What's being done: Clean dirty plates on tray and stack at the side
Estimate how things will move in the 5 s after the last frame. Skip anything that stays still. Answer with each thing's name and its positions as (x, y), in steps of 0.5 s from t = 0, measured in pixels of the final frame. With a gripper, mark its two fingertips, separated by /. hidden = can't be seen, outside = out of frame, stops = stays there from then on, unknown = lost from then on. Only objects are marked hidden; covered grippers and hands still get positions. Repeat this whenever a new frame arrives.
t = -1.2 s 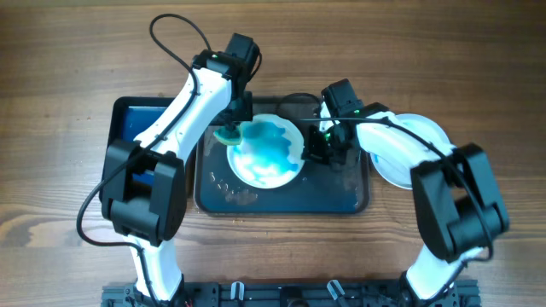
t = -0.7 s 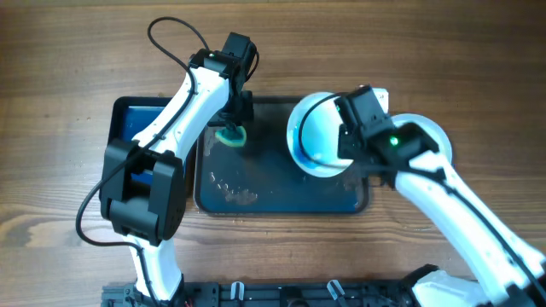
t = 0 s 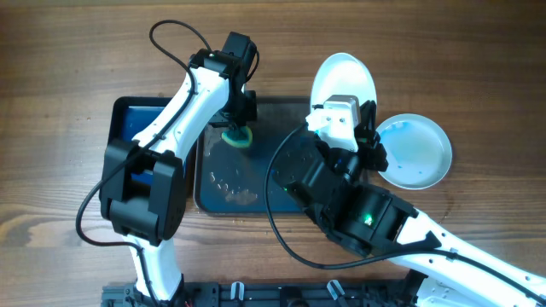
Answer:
white plate with blue smear: (343, 100) (334, 143) (363, 146) (393, 149) (411, 150) stops
green sponge: (237, 136) (237, 136) (221, 136) (206, 136) (174, 146) (149, 156) stops
robot's left gripper: (238, 122)/(239, 122) (239, 122)/(239, 122) (239, 122)/(239, 122) (238, 123)/(238, 123) (158, 127)/(158, 127) (123, 156)/(164, 142) (105, 131)/(146, 105) stops
robot's right gripper: (372, 103)/(372, 103) (358, 126)/(358, 126) (416, 135)/(416, 135) (440, 160)/(453, 170) (399, 112)/(432, 127) (385, 112)/(422, 122) (428, 109)/(483, 117) (425, 107)/(480, 116) (413, 131)/(463, 132) (390, 157)/(434, 155) (387, 158)/(432, 154)

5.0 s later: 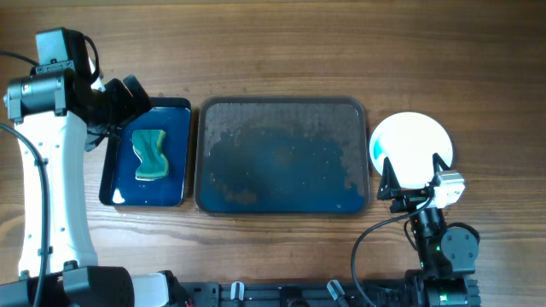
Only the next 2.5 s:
robot's left gripper: (107, 131)/(147, 105) (104, 90)/(148, 67) (143, 153)/(186, 149) (149, 164)/(191, 162) stops

